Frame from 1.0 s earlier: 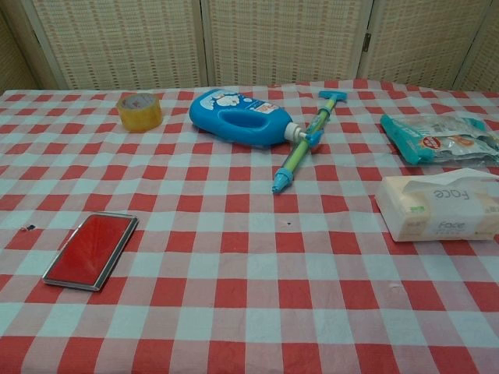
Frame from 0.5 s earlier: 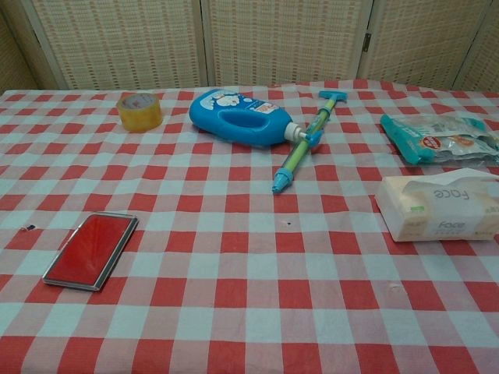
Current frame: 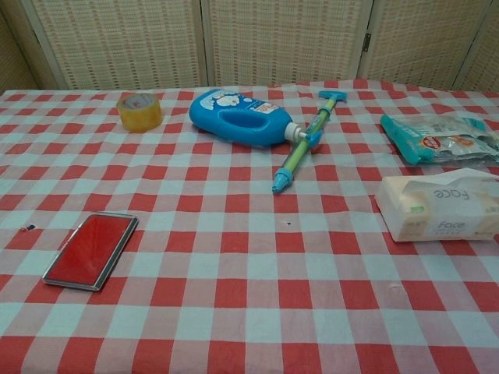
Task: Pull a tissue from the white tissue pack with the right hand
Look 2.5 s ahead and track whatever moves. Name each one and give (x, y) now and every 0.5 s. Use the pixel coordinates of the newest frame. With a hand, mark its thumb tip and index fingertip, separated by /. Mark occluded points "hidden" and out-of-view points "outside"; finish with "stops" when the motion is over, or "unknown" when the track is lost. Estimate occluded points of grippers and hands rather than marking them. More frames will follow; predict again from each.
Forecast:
white tissue: (451, 178) (451, 178) (452, 163) hidden hidden hidden
black right hand: outside (475, 195)/(465, 159) (486, 145)/(473, 134) outside outside outside

